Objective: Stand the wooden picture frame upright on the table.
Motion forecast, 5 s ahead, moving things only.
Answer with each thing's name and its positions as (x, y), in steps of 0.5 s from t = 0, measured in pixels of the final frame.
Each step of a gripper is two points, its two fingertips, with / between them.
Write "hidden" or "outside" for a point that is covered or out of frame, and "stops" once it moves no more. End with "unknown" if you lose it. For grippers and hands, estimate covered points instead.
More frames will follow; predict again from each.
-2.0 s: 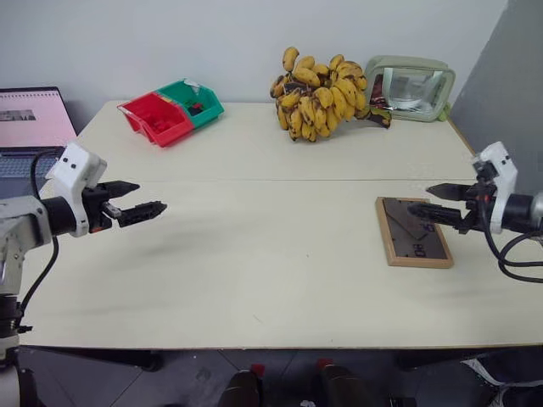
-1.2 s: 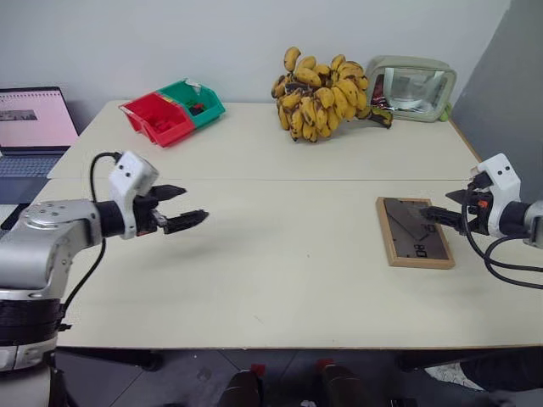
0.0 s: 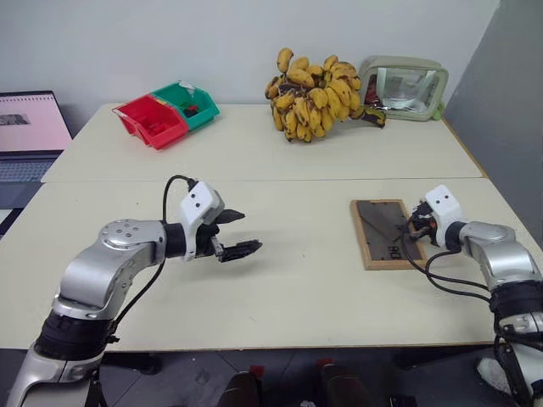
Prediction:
wooden picture frame: (388, 234) (336, 247) (304, 255) (298, 256) (293, 256) (284, 256) (277, 257) (275, 257) (265, 257) (265, 250) (273, 220)
left gripper: (245, 215)/(262, 244) (230, 240)/(247, 270) (218, 244)/(237, 273) (210, 234)/(228, 262) (201, 223)/(219, 251) (198, 223)/(214, 249) (213, 247)/(226, 260) (233, 279)/(241, 271) (252, 281)/(261, 272) (263, 279)/(269, 271) (269, 255)/(274, 248)
right gripper: (411, 220)/(409, 225) (358, 229)/(358, 234) (332, 248)/(331, 252) (326, 249)/(326, 252) (321, 249)/(320, 252) (314, 250)/(313, 253) (310, 251)/(309, 254) (311, 253)/(311, 255) (297, 256)/(296, 260) (294, 250)/(293, 254) (291, 210)/(286, 220)

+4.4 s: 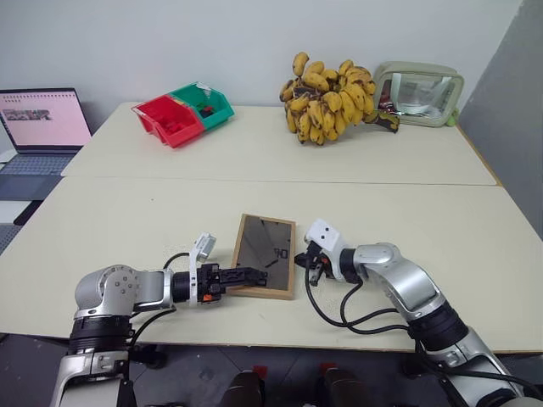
wooden picture frame: (264, 256) (271, 226) (279, 197) (275, 188) (279, 198) (273, 209) (280, 215) (287, 216) (293, 223) (289, 228) (293, 202)
left gripper: (261, 283)/(268, 276) (267, 260)/(273, 253) (273, 237)/(279, 230) (271, 230)/(275, 224) (275, 240)/(280, 234) (270, 250)/(275, 245) (272, 254)/(278, 249) (274, 257)/(280, 250) (277, 263)/(283, 258) (273, 265)/(281, 253) (234, 220)/(245, 216)
right gripper: (294, 258)/(294, 261) (291, 218)/(287, 227) (288, 179)/(280, 193) (260, 169)/(251, 171) (288, 172)/(278, 192) (345, 179)/(335, 198) (335, 177)/(322, 204) (322, 174)/(311, 207) (312, 191)/(311, 215) (308, 202)/(311, 216) (312, 187)/(312, 205)

